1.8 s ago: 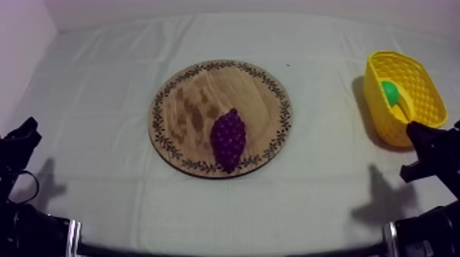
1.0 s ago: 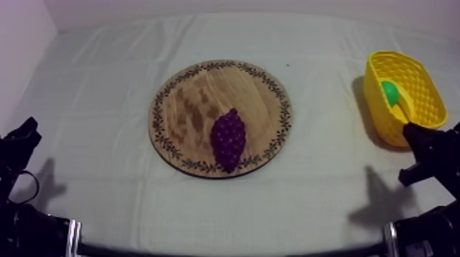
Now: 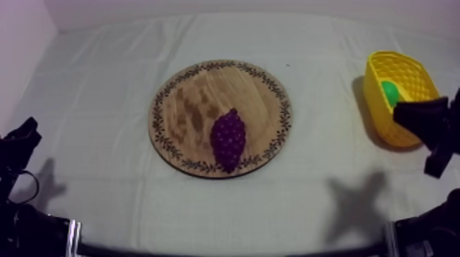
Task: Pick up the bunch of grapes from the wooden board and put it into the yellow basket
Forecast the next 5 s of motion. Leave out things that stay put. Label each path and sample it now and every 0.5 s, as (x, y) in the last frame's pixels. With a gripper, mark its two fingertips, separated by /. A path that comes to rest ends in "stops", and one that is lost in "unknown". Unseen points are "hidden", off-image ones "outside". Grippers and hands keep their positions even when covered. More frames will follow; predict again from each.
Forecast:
purple grape bunch: (228, 140) (228, 140) (228, 140) (228, 140) (228, 140) (228, 140) (228, 140) (228, 140) (227, 140) (227, 136) (231, 106)
robot's right gripper: (401, 112)/(401, 111) (370, 42)/(371, 42) (279, 53)/(280, 53) (235, 51)/(261, 43) (222, 66)/(276, 51) (223, 108)/(272, 90) (218, 136)/(263, 115) (215, 142)/(257, 122) (217, 147)/(249, 132) (217, 141)/(249, 127) (219, 117)/(253, 103)

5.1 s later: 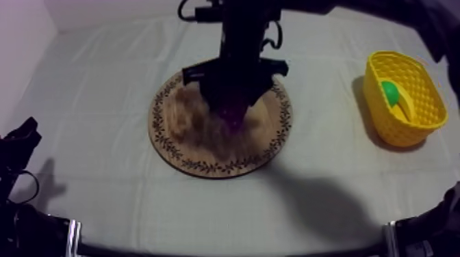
purple grape bunch: (232, 99) (256, 30) (299, 31) (359, 37) (410, 52) (431, 65) (408, 99) (402, 110) stops
robot's right gripper: (219, 106)/(254, 92) (240, 39)/(277, 29) (279, 38)/(315, 28) (341, 40)/(373, 34) (395, 50)/(424, 48) (417, 61)/(445, 61) (403, 87)/(434, 84) (396, 88)/(432, 85) (412, 77)/(434, 76) (426, 79)/(434, 78) (428, 91)/(428, 91)

